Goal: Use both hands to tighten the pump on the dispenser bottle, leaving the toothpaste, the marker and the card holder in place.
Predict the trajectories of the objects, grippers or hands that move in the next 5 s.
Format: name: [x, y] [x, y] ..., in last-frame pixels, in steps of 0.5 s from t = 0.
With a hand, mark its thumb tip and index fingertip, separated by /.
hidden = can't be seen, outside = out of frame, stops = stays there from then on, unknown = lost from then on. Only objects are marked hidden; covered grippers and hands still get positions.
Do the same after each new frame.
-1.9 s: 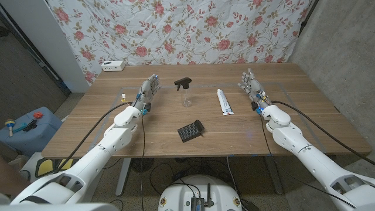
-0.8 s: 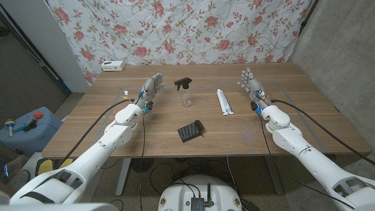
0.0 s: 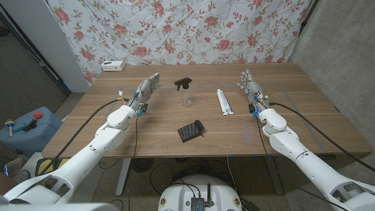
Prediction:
left robot hand: [157, 74]/[159, 74] [162, 77]/[161, 75] [167, 81]/[164, 76] [171, 87]/[166, 78] [175, 90]/[168, 79] [178, 94]/[170, 80] [179, 96]/[172, 82] [180, 98]/[173, 84] [182, 100]/[175, 85] [184, 100]/[178, 86] [185, 100]/[180, 86]
right robot hand: [247, 70]/[243, 73] [248, 70]/[243, 73] [249, 71]/[244, 74] [250, 72]/[245, 74] [251, 72]/[246, 75] [252, 74]/[246, 76] stops

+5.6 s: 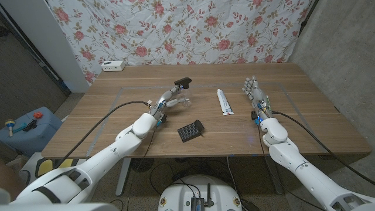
clear spray bottle with black pump: [185, 91] [185, 91] [185, 91] [185, 91] [186, 90] [186, 90] [186, 87] [188, 84] [190, 83] [192, 82] [195, 81]
left robot hand: [187, 100]/[182, 87] [189, 100]/[183, 88] [191, 100]/[186, 89] [192, 99]/[188, 89] [194, 98]/[190, 90] [194, 97]/[190, 88] [195, 94]/[190, 86] [196, 92]/[192, 84] [197, 91]/[194, 82] [200, 90]/[196, 81] [202, 89]/[198, 80]
right robot hand: [254, 76]/[247, 79] [255, 76]/[248, 79] [256, 76]/[249, 78] [257, 77]/[250, 79] [258, 78]/[251, 80] [258, 78]/[251, 80] [257, 77]/[251, 79] [257, 74]/[250, 77] [255, 72]/[248, 74] [251, 68]/[246, 70] [246, 64]/[243, 66]

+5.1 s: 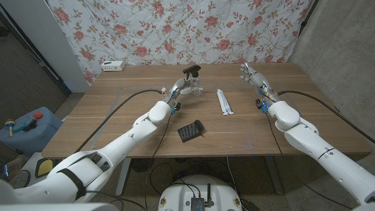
clear spray bottle with black pump: [195, 80] [197, 80] [198, 81] [198, 82] [199, 82] [201, 83] [203, 84] stops
left robot hand: [203, 89]/[198, 80] [204, 90]/[200, 80] [205, 90]/[201, 81] [205, 91]/[201, 81] [206, 92]/[202, 82] [208, 93]/[204, 83] [209, 94]/[206, 84] stops
right robot hand: [246, 63]/[242, 65] [237, 62]/[238, 62] [229, 62]/[232, 58] [224, 64]/[226, 57] [220, 68]/[222, 57] [216, 71]/[218, 59] [213, 74]/[214, 61] [210, 75]/[212, 62] [207, 76]/[210, 63] [206, 77]/[209, 64] [204, 78]/[208, 66]

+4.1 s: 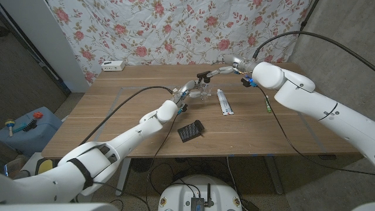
right robot hand: [207, 76]/[210, 63] [205, 77]/[209, 65] [204, 78]/[208, 66] [203, 78]/[207, 67] [203, 79]/[207, 68] [204, 80]/[208, 69] [204, 81]/[210, 70] stops

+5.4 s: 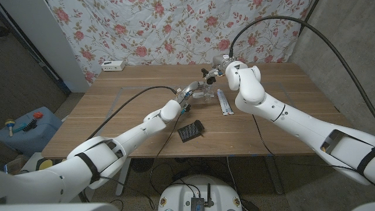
right robot hand: [204, 79]/[212, 70] [204, 79]/[210, 70] [204, 78]/[210, 70] [203, 78]/[209, 70] [202, 76]/[210, 69] [204, 74]/[214, 66] [208, 74]/[219, 64] [213, 74]/[220, 64] [215, 76]/[218, 63] [217, 77]/[216, 61] [218, 78]/[214, 61]

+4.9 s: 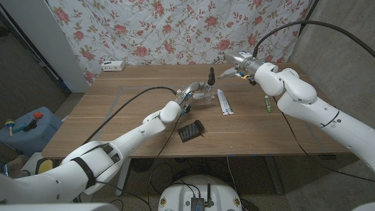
right robot hand: [218, 78]/[214, 61] [220, 78]/[213, 62] [220, 80]/[211, 64] [219, 81]/[208, 67] [218, 81]/[207, 68] [218, 80]/[207, 68] [218, 81]/[208, 68] [216, 82]/[210, 70] [214, 82]/[211, 73] stops

